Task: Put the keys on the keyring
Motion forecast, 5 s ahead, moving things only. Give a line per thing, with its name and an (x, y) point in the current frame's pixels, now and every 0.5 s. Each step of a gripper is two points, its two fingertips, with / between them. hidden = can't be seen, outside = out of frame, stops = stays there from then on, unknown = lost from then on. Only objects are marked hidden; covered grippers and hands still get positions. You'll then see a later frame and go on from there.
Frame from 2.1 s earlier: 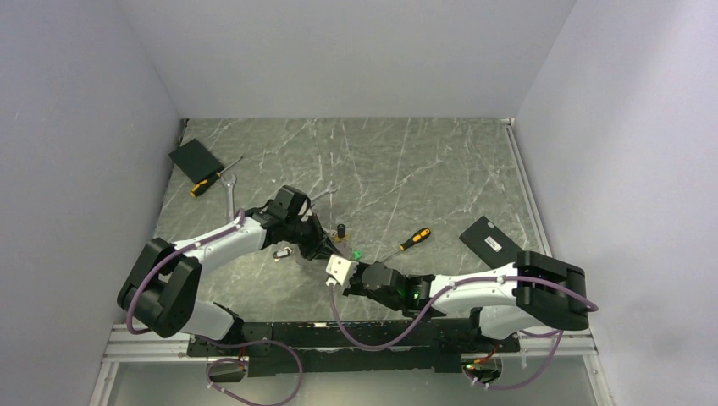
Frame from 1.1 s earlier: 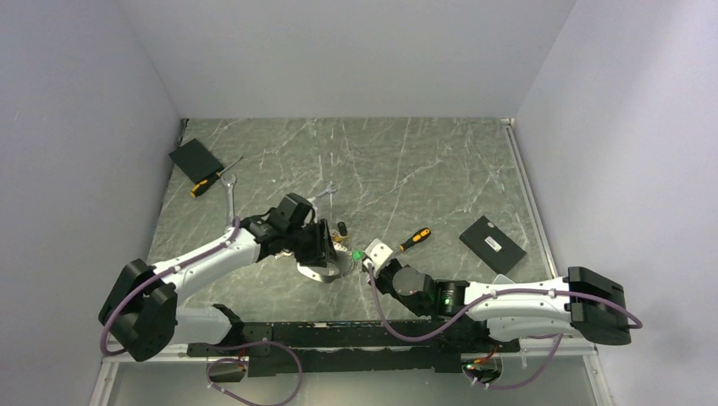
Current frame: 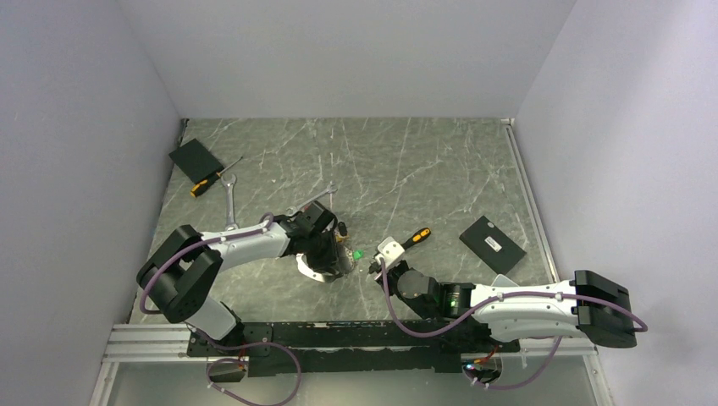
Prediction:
black-headed key: (371, 270) (371, 270) (371, 270) (371, 270) (371, 270) (376, 265) (385, 260) stops
robot's left gripper: (335, 272)/(342, 270) (334, 272)/(341, 270) (338, 271)/(343, 270) (341, 269)/(344, 268) (344, 269)/(346, 268) (334, 245)/(350, 248) (334, 247)/(338, 266) (346, 270)/(343, 281) (350, 269)/(348, 275) (353, 264)/(351, 270) (353, 263)/(352, 268)
robot's right gripper: (372, 263)/(372, 263) (372, 263)/(372, 263) (372, 263)/(372, 263) (372, 263)/(372, 263) (372, 263)/(372, 263) (376, 259)/(376, 259) (389, 253)/(389, 253) stops

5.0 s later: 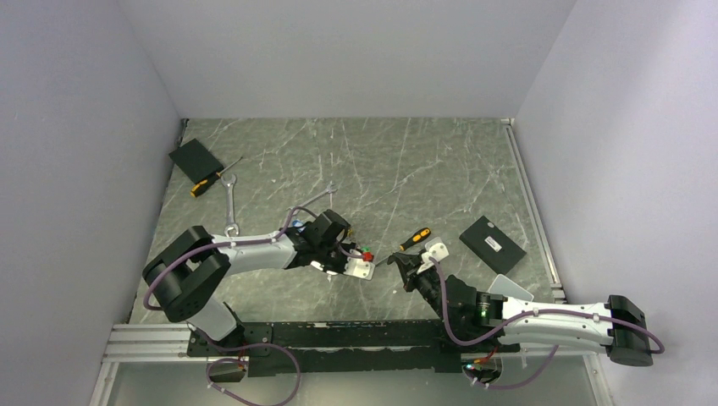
large metal keyring with tagged keys: (333, 253) (333, 253) (333, 253) (333, 252) (335, 251) (335, 249) (332, 242) stops
robot's left gripper: (353, 263)/(352, 267) (354, 263)/(353, 267) (354, 260)/(352, 267) (354, 250)/(354, 258) (324, 254)/(334, 257) (298, 254)/(311, 253) (301, 236)/(306, 235) (310, 217)/(317, 220) (305, 217)/(323, 219) (319, 259)/(333, 254) (322, 264)/(332, 259)

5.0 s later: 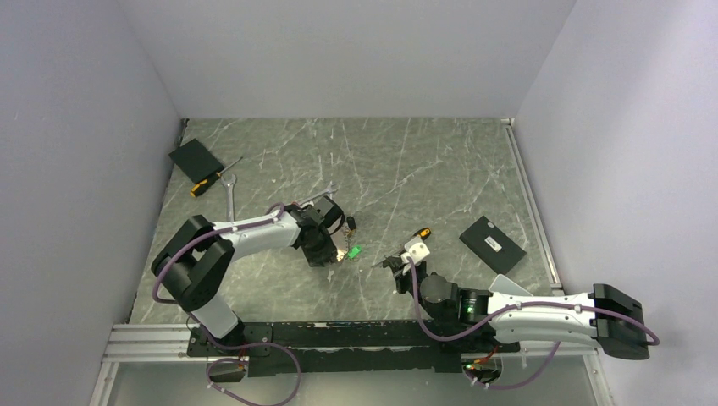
large metal keyring with tagged keys: (331, 237) (331, 237) (331, 237) (331, 237) (331, 237) (335, 234) (342, 244) (335, 272) (343, 279) stops
black-headed key: (386, 264) (385, 264) (385, 264) (385, 264) (385, 264) (386, 264) (377, 258) (360, 265) (351, 265) stops
robot's left gripper: (323, 264)/(332, 260) (324, 263)/(331, 259) (326, 261)/(331, 259) (329, 260)/(332, 259) (329, 261)/(329, 260) (334, 251)/(334, 251) (342, 241)/(342, 241) (341, 251)/(341, 251) (345, 258)/(345, 258) stops
robot's right gripper: (387, 257)/(387, 257) (386, 258)/(386, 258) (386, 258)/(386, 258) (386, 258)/(386, 258) (386, 258)/(386, 258) (386, 258)/(386, 258) (380, 249)/(380, 249) (361, 258)/(361, 258) (351, 258)/(351, 258) (354, 257)/(354, 257) (357, 255)/(357, 255)

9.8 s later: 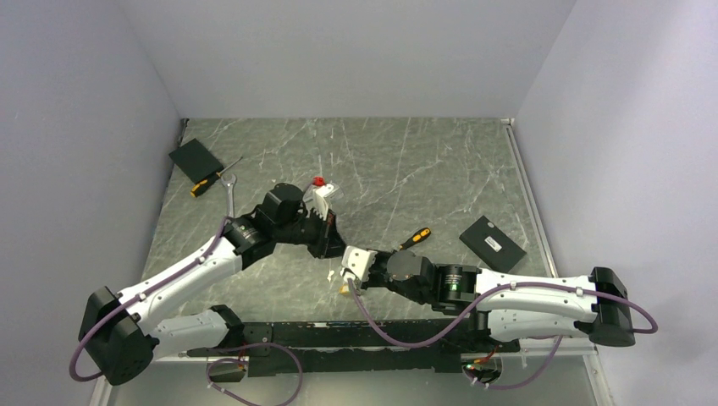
robot's right gripper: (356, 254)/(356, 254) (355, 257)/(356, 253) (360, 260)/(364, 250) (365, 256)/(369, 247) (364, 234)/(368, 227) (354, 258)/(355, 250) (351, 255)/(352, 251) stops

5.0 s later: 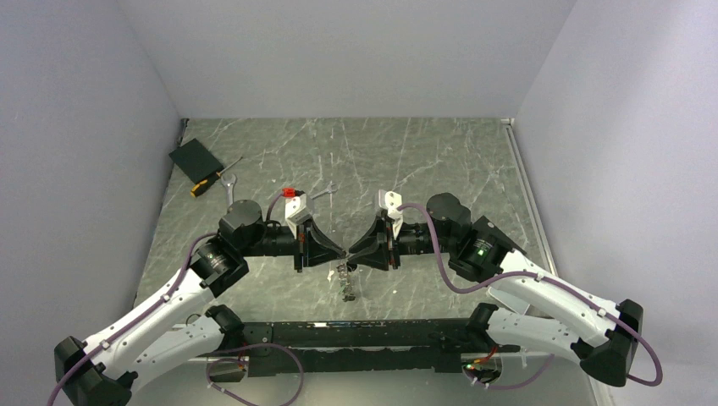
large metal keyring with tagged keys: (346, 279) (346, 283) (344, 284) (344, 283) (344, 283) (343, 283) (348, 276) (350, 252) (349, 238) (352, 242) (353, 243)
black-headed key: (351, 266) (350, 268) (350, 270) (350, 269) (350, 268) (351, 267) (355, 260) (349, 237) (344, 226) hidden hidden
robot's left gripper: (345, 254)/(345, 254) (344, 258)/(344, 258) (344, 259)/(344, 259) (344, 258)/(344, 258) (344, 258)/(344, 258) (344, 257)/(344, 257) (336, 234)/(345, 259) (336, 242)/(340, 248) (345, 235)/(353, 250) (342, 234)/(352, 250) (343, 232)/(347, 237)
robot's right gripper: (348, 259)/(349, 250) (348, 252)/(349, 245) (349, 254)/(349, 248) (349, 258)/(349, 253) (346, 257)/(346, 254) (346, 256)/(346, 256) (353, 248)/(353, 248) (356, 223)/(356, 223) (348, 213)/(348, 213) (347, 226)/(347, 226) (344, 225)/(344, 225)

